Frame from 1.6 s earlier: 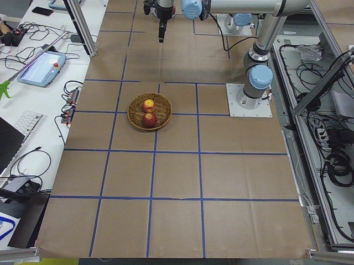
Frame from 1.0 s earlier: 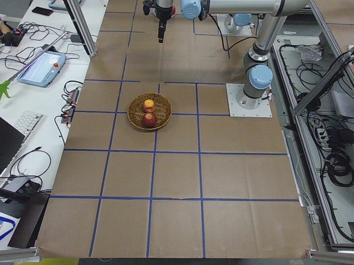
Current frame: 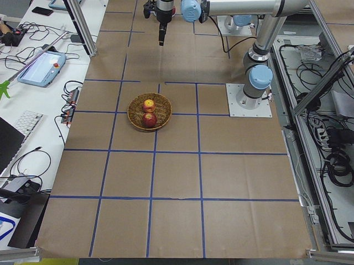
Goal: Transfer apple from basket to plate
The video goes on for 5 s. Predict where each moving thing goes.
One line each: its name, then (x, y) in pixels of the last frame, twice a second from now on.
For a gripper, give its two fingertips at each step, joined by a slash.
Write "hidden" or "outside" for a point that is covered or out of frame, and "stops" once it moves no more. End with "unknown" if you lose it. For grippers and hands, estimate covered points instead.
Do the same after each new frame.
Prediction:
red-yellow apple: (149, 106) (149, 106) (149, 106) (149, 106) (149, 106) (149, 106) (148, 100) (146, 87) (152, 68) (160, 49) (160, 50)
robot's left gripper: (161, 48)/(163, 38) (158, 69)/(158, 58) (148, 91)/(149, 79) (143, 103)/(144, 91) (146, 110)/(146, 98) (148, 111)/(149, 101) (147, 109)/(148, 102) (146, 87)/(146, 81) (154, 58)/(153, 52) (160, 51)/(160, 46) (161, 53)/(161, 48)

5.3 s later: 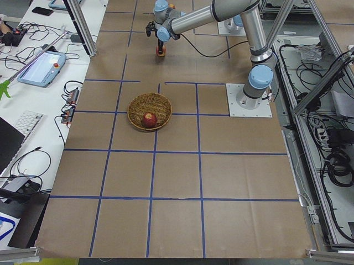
red-yellow apple: (160, 51) (160, 51) (160, 51) (160, 51) (160, 51) (160, 51) (160, 51) (160, 51) (160, 48) (160, 32) (159, 17)
robot's left gripper: (161, 54)/(161, 49) (158, 51)/(159, 42) (160, 44)/(163, 35) (173, 37)/(175, 27) (176, 35)/(179, 26) (179, 38)/(182, 28) (178, 39)/(181, 29) stops
robot's right gripper: outside outside outside outside (166, 7)/outside (162, 32)/(164, 24) (160, 49)/(161, 41) (158, 55)/(160, 46) (158, 54)/(159, 49) (155, 40)/(156, 35) (158, 14)/(159, 9)

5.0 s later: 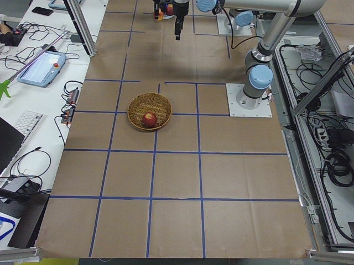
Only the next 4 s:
robot's right gripper: (159, 12)/(159, 7) (163, 1)/outside (163, 2)/outside (164, 3)/outside (163, 0)/outside outside outside outside outside

